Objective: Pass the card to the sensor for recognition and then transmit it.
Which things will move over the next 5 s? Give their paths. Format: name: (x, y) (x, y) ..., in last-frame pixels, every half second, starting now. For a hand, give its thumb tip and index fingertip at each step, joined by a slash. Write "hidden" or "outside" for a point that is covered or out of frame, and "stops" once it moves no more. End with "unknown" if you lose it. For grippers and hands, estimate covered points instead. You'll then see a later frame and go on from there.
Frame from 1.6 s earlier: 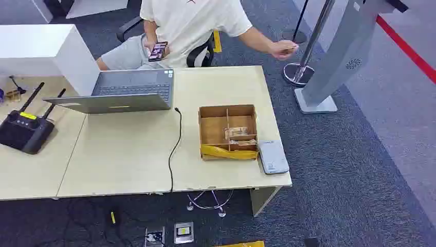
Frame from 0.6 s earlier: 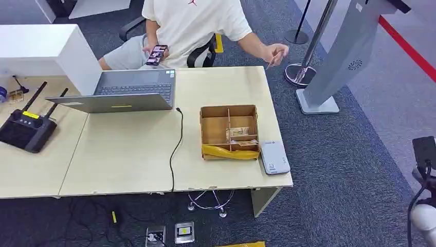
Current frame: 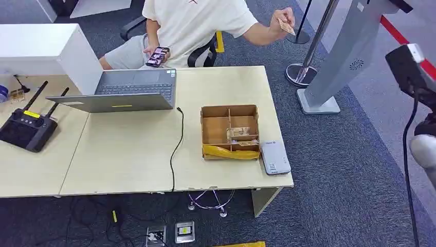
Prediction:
tan printed card: (287, 27) (278, 49) (270, 72) (261, 95) (264, 81) (265, 88) (275, 103) (283, 118) (280, 135) (277, 146) (274, 150)
black smartphone: (158, 57) (158, 58) (158, 59) (158, 60) (158, 60) (156, 61) (152, 61) (148, 61) stops
human hand on the left: (144, 52)/(168, 56) (143, 55)/(167, 57) (143, 57)/(167, 58) (142, 60)/(167, 59) (142, 60)/(168, 59) (145, 57)/(168, 60) (142, 58)/(163, 62) (140, 58)/(159, 63) stops
human hand on the right: (285, 22)/(292, 24) (276, 44)/(281, 46) (268, 66)/(270, 69) (260, 88)/(258, 91) (264, 77)/(266, 80) (206, 61)/(208, 66) (179, 60)/(177, 59) (157, 58)/(153, 53) stops
robot hand: outside outside outside (268, 100)/(268, 50) (271, 83)/(272, 69) (269, 80)/(269, 71) (280, 95)/(282, 87) (288, 110)/(291, 103) (285, 128)/(287, 121) (281, 141)/(283, 134) (277, 144)/(278, 137)

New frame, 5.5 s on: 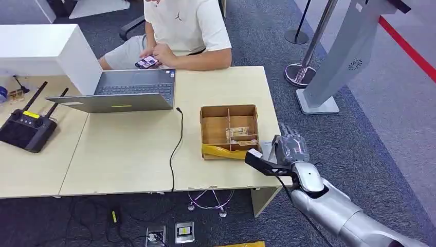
tan printed card: (272, 152) (281, 119) (281, 90) (249, 89) (244, 78) (237, 71) (220, 78) (210, 83) stops
human hand on the right: (155, 57)/(152, 54) (185, 52)/(181, 44) (215, 55)/(217, 66) (235, 79)/(249, 81) (235, 73)/(245, 74) (233, 70)/(239, 69) (221, 74)/(226, 78) (214, 77)/(218, 83) stops
robot hand: (275, 145)/(277, 137) (285, 113)/(285, 105) (284, 83)/(285, 74) (252, 83)/(251, 72) (255, 86)/(253, 60) (255, 96)/(251, 57) (244, 131)/(239, 91) (239, 152)/(235, 111) (245, 153)/(243, 114) (251, 154)/(251, 116) (254, 154)/(257, 117)

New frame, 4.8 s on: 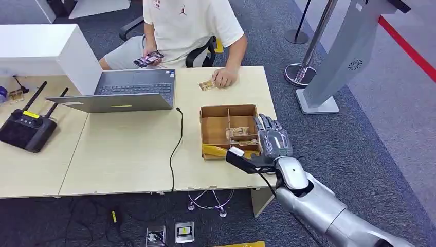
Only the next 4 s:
human hand on the right: (214, 78)/(217, 85) (213, 78)/(217, 85) (213, 78)/(217, 85) (213, 78)/(217, 85) (214, 78)/(217, 85) (214, 78)/(217, 85) (214, 78)/(217, 85) (214, 77)/(218, 85) (225, 66)/(232, 69)
robot hand: (253, 154)/(255, 117) (255, 154)/(257, 118) (251, 154)/(252, 120) (247, 153)/(247, 120) (243, 146)/(242, 129) (241, 142)/(242, 132) (241, 142)/(242, 132) (242, 115)/(241, 105) (236, 89)/(235, 79)

